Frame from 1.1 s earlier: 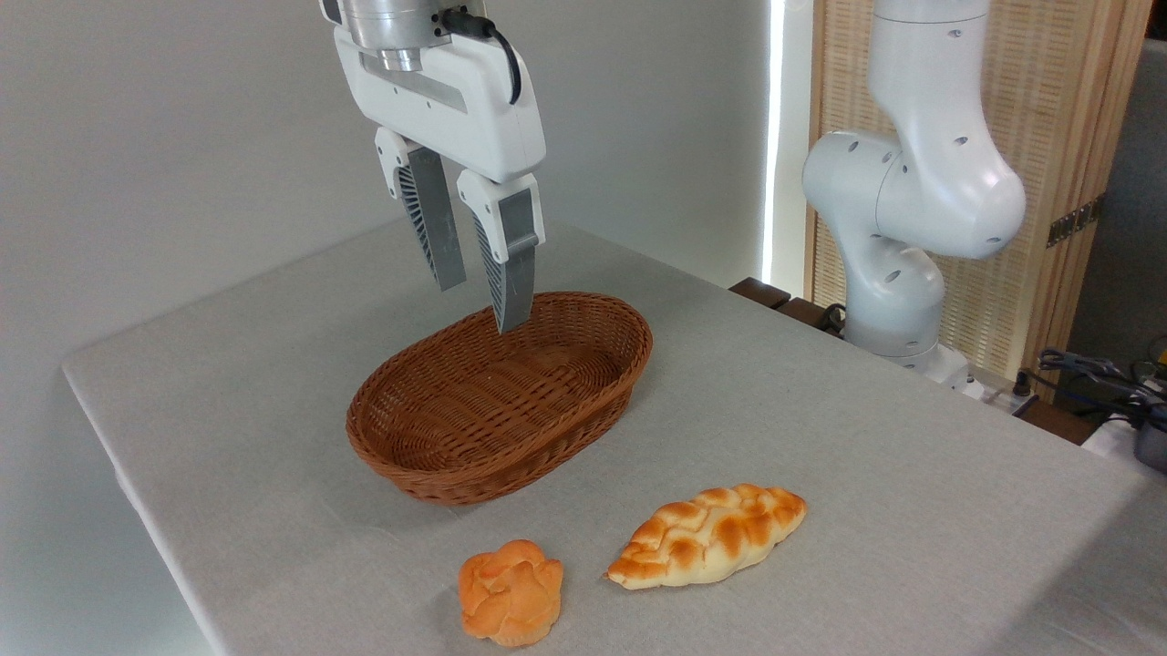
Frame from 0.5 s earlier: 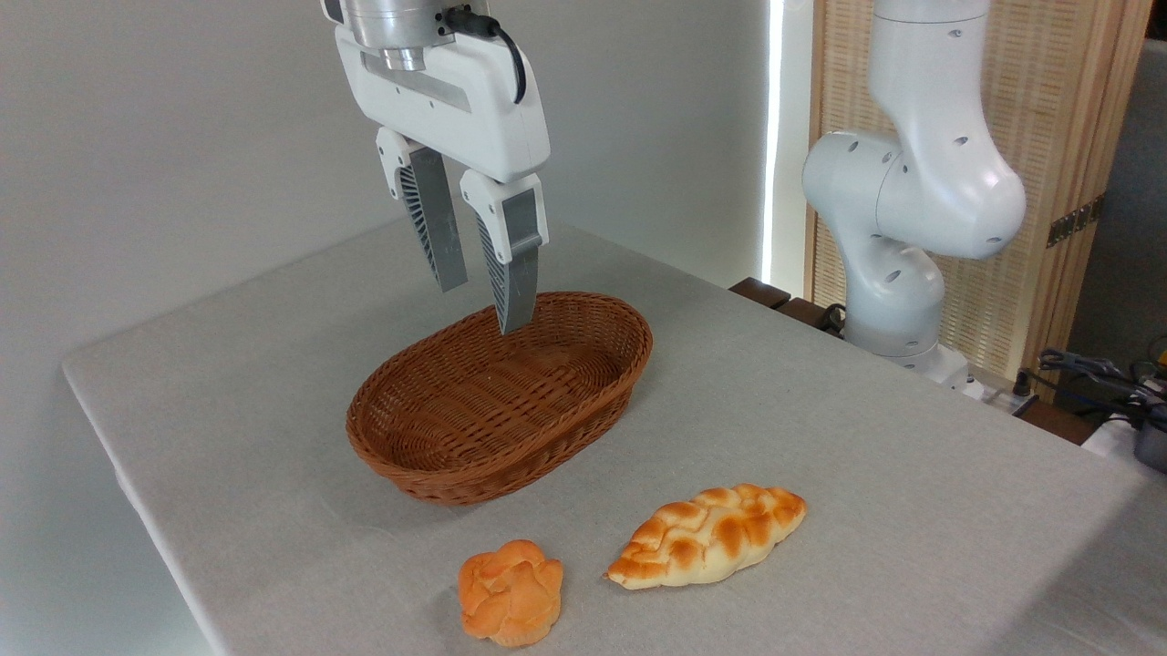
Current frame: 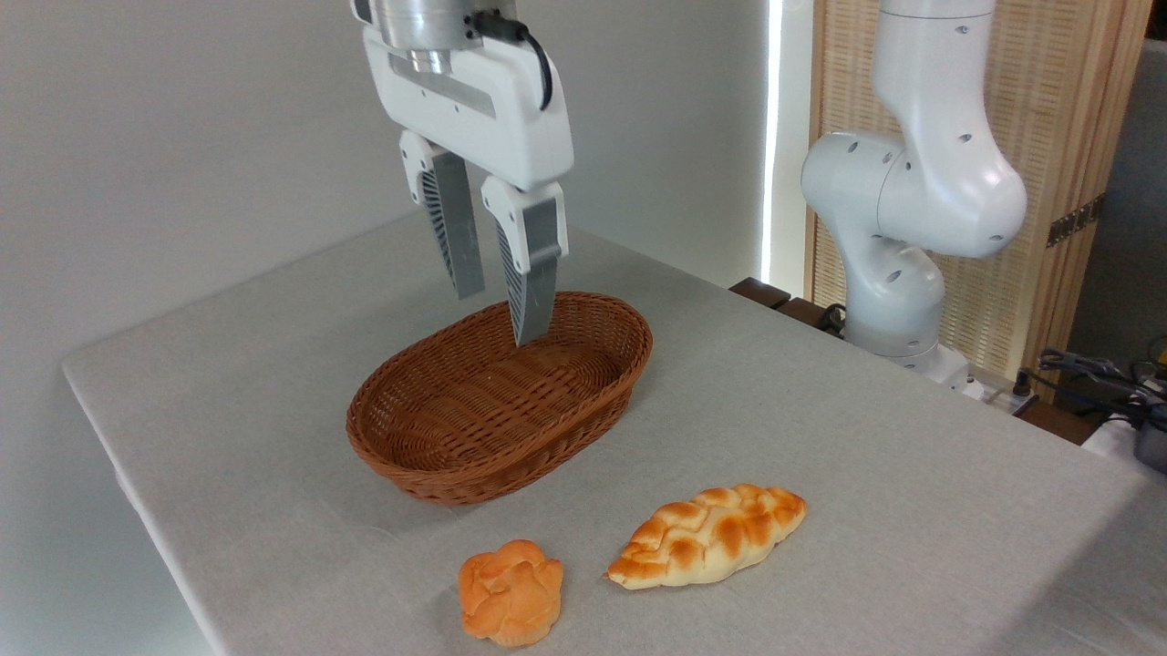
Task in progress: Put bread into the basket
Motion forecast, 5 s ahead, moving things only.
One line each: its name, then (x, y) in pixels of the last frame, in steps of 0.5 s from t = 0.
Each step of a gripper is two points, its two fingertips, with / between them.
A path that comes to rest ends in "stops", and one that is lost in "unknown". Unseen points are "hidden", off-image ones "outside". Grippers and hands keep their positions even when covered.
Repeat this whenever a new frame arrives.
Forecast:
long braided bread: (707, 536) (707, 536) (707, 536) (707, 530) (706, 525) (682, 498) (623, 441) (564, 384) (533, 359) (543, 381) (543, 381)
robot gripper: (470, 295)/(531, 341) (576, 450)/(629, 518) (669, 488)/(718, 556) (682, 495)/(723, 554) (694, 502)/(727, 552) (680, 484)/(707, 525) (625, 428)/(649, 462) (571, 372)/(592, 399) (538, 339)/(566, 368) (540, 339)/(585, 384) (487, 277)/(540, 330)

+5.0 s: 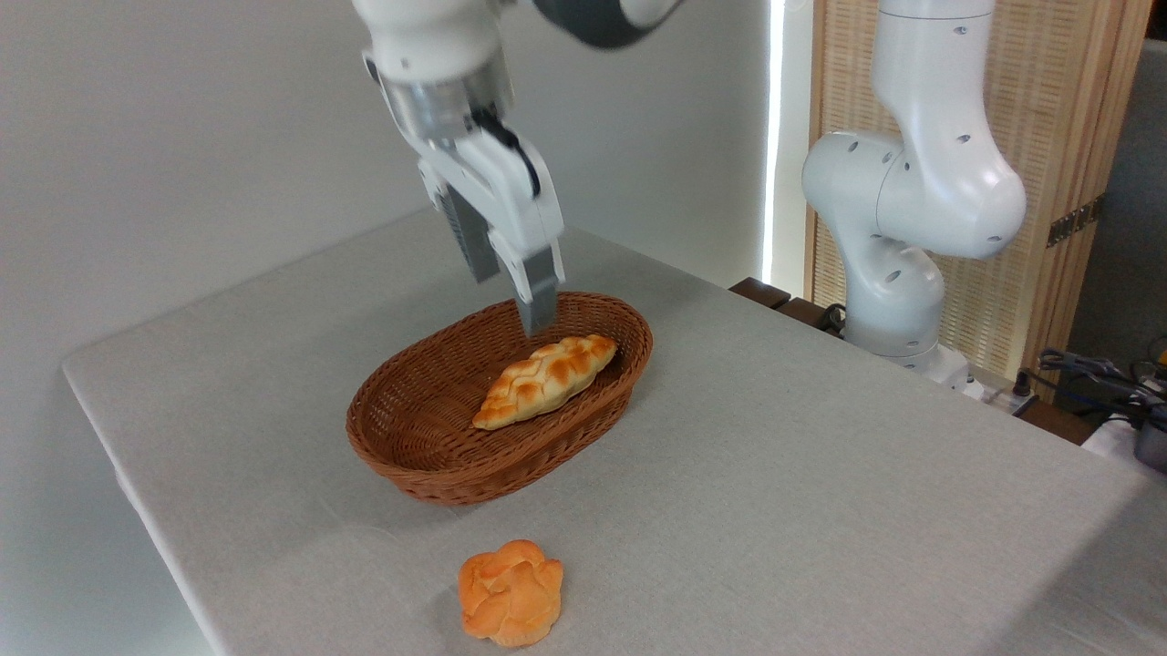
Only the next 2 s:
robot gripper: (487, 277)/(540, 330) (447, 268)/(498, 319) (438, 274)/(493, 327) (440, 284)/(498, 334) (450, 296)/(510, 341)

